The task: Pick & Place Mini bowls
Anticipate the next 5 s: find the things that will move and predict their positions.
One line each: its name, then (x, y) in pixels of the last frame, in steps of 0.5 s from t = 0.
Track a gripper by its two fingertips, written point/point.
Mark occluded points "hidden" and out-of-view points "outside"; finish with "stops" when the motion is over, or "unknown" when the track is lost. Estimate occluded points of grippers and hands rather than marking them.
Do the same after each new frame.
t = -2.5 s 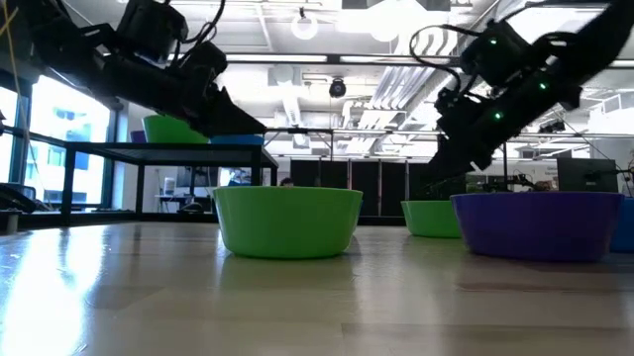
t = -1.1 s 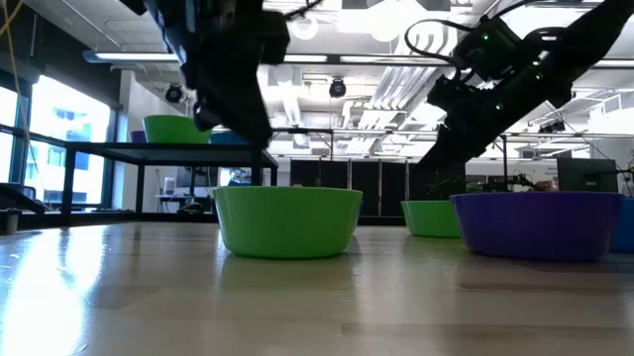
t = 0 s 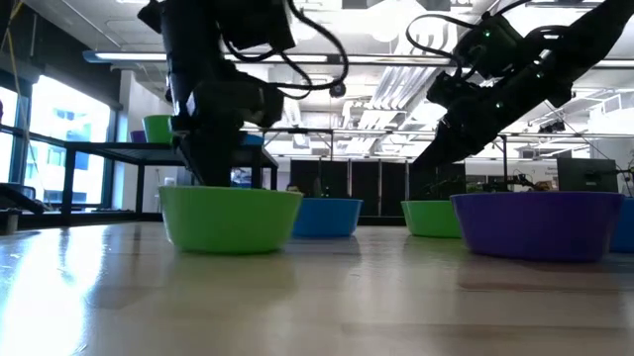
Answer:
green bowl: (230, 220) (167, 213) (128, 212) (131, 210) (123, 214) (122, 215) (122, 215) (122, 215) (134, 179) (155, 120) (168, 108)
robot's left gripper: (222, 210)/(222, 210) (147, 205)/(147, 205) (116, 198)/(117, 198) (115, 190)/(119, 192) (152, 146)/(155, 146) (158, 131)/(158, 129) (125, 183)/(121, 186) (125, 195)/(123, 200) (115, 225)/(114, 226) (166, 110)/(166, 110) (202, 55)/(202, 55)

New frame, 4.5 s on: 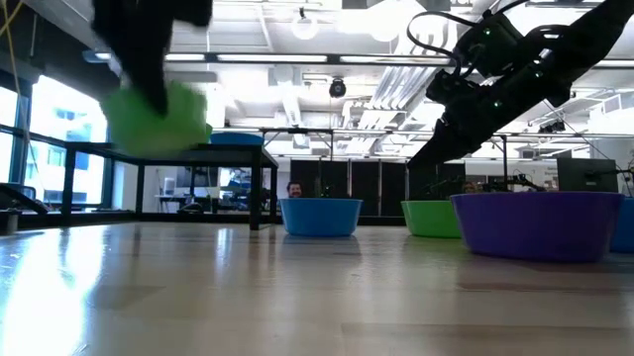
green bowl: (155, 120) (168, 108) (181, 97) (179, 112) (180, 119) (180, 120) (179, 120) (177, 122) (178, 124) stops
robot's left gripper: (166, 110)/(166, 110) (202, 55)/(202, 55) (194, 89)/(194, 89) (187, 113)/(187, 113) (190, 120)/(191, 120) (187, 121)/(188, 120) (183, 112)/(185, 111) (186, 107)/(187, 106) (187, 106)/(187, 106) (188, 114)/(188, 114) (196, 88)/(196, 88)

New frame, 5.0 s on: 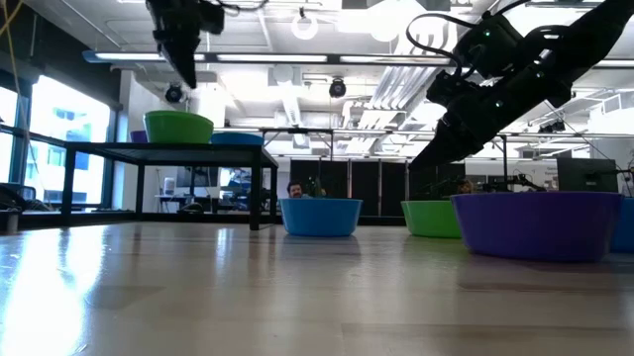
blue bowl: (320, 217) (320, 217) (320, 217) (320, 217) (320, 217) (320, 217) (312, 215) (291, 197) (271, 159) (250, 121) (238, 105)
robot's left gripper: (196, 88)/(196, 88) (235, 92)/(235, 92) (243, 108)/(243, 107) (289, 138)/(289, 138) (313, 176)/(312, 174) (306, 202)/(305, 204) (300, 216)/(299, 219) (311, 189)/(311, 190) (308, 101)/(308, 101) (268, 71)/(268, 71) (248, 109)/(248, 109)
robot's right gripper: (409, 169)/(409, 169) (408, 167)/(408, 167) (397, 149)/(397, 149) stops

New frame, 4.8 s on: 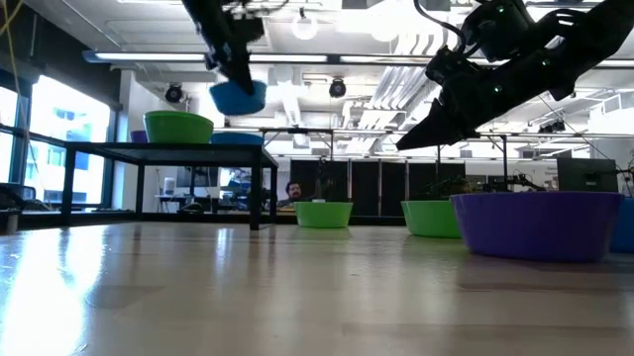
blue bowl: (238, 98) (238, 115) (239, 132) (237, 134) stops
robot's left gripper: (253, 95)/(253, 95) (252, 119)/(252, 119) (253, 132)/(253, 132) (248, 136)/(249, 136) (244, 131)/(248, 130) (242, 121)/(246, 120) (246, 107)/(247, 107) (255, 82)/(255, 82) (256, 93)/(256, 93) (233, 99)/(233, 99) (232, 103)/(232, 103)
robot's right gripper: (397, 146)/(397, 147) (397, 146)/(397, 147) (397, 146)/(397, 146) (397, 146)/(397, 147) (397, 146)/(397, 146) (397, 146)/(397, 147) (397, 146)/(397, 147) (394, 141)/(394, 141) (393, 139)/(393, 139) (429, 124)/(430, 125) (604, 135)/(571, 144)

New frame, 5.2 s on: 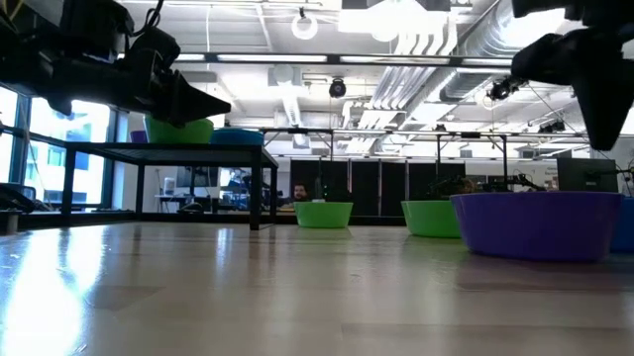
purple bowl: (536, 226) (536, 226) (450, 196) (333, 195) (277, 214) (271, 219) stops
robot's left gripper: (231, 106)/(231, 106) (231, 108)/(231, 108) (231, 108)/(231, 108) (231, 108)/(231, 108) (231, 108)/(231, 108) (230, 112)/(230, 112) (230, 113)/(230, 113) (241, 103)/(241, 103) (236, 123)/(236, 123) (230, 152)/(220, 148) (240, 200)/(226, 205)
robot's right gripper: outside/(604, 152) (627, 237)/(583, 229) (523, 206)/(521, 206) (343, 173)/(343, 173) (305, 205)/(300, 202) (303, 141)/(298, 140) (323, 106)/(323, 106) (392, 82)/(392, 82) (409, 88)/(409, 88) stops

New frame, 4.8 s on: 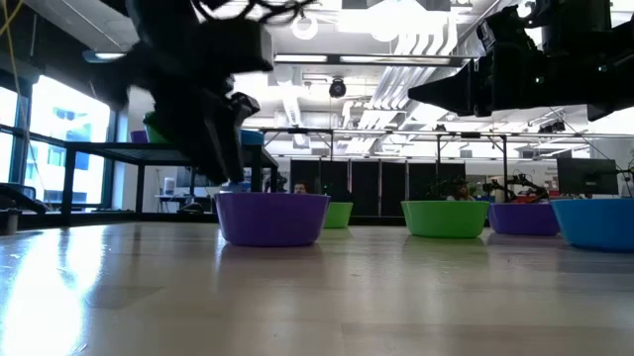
purple bowl: (271, 219) (269, 219) (234, 167) (220, 120) (206, 73) (185, 76) (165, 100) (161, 120) (156, 130) (152, 136) (153, 135)
robot's left gripper: (240, 183)/(225, 185) (238, 214)/(228, 219) (227, 161)/(226, 161) (216, 53)/(215, 53) (213, 61)/(213, 61) (198, 67)/(198, 67) (181, 96)/(181, 96) (177, 117)/(177, 117) (172, 130)/(172, 130) (171, 137)/(171, 137) (169, 131)/(172, 131)

